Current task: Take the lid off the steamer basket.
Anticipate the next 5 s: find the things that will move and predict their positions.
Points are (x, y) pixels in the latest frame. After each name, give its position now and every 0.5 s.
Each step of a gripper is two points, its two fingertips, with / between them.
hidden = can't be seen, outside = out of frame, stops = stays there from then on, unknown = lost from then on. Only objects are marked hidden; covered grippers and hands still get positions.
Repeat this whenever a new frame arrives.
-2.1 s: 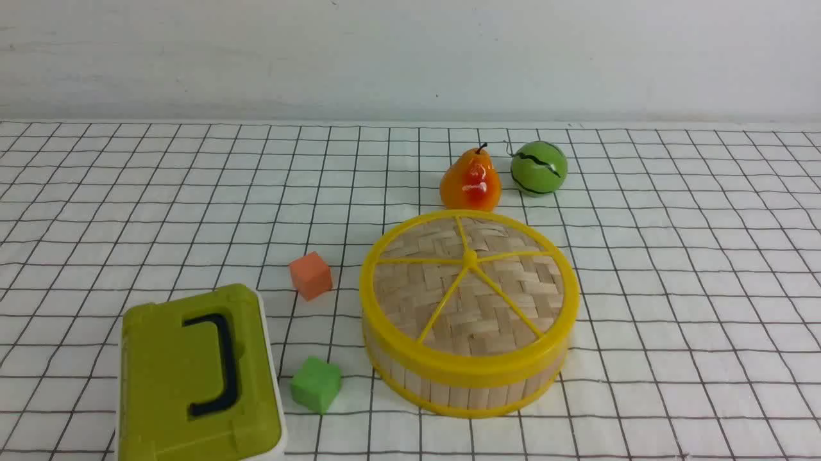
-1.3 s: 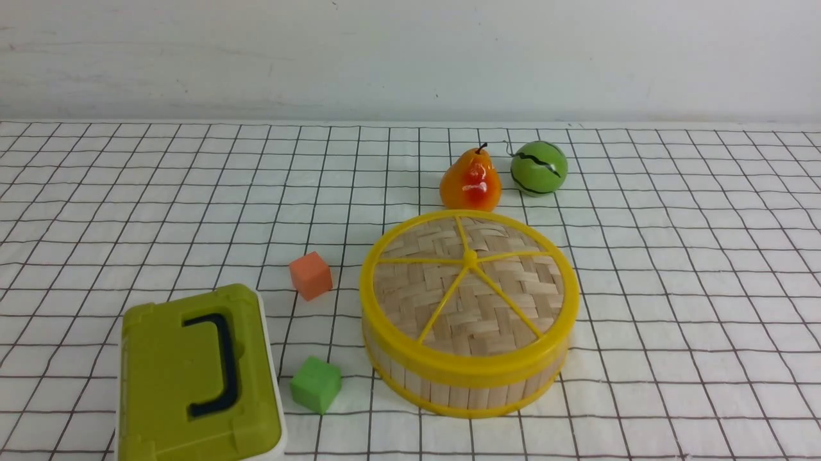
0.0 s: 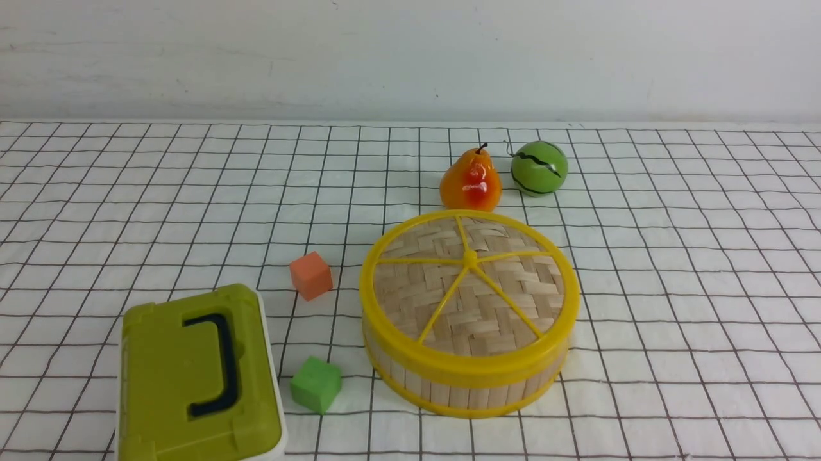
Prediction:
woven bamboo lid with yellow rim: (470, 293) (470, 293) (470, 293) (470, 293) (470, 293) (470, 293) (470, 293) (566, 297) (662, 301) (706, 316) (703, 320)
robot's right gripper: outside outside outside (709, 223)/(710, 221) (534, 239)/(543, 230) (464, 263)/(492, 241) (463, 259)/(472, 253) (542, 151)/(552, 144) (751, 199)/(765, 196) (708, 274)/(719, 272) (701, 283)/(732, 280)

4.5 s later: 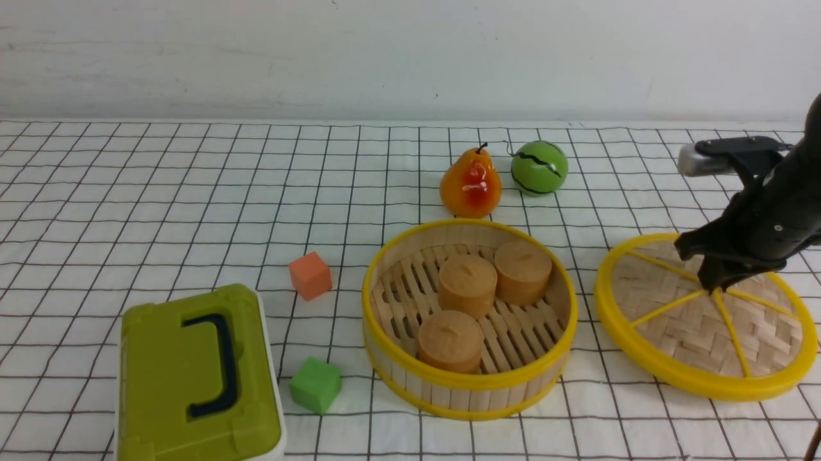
robot's right gripper: (708, 274)/(719, 272) (701, 283)/(732, 280) (787, 128)/(792, 127) outside outside outside outside outside outside stops

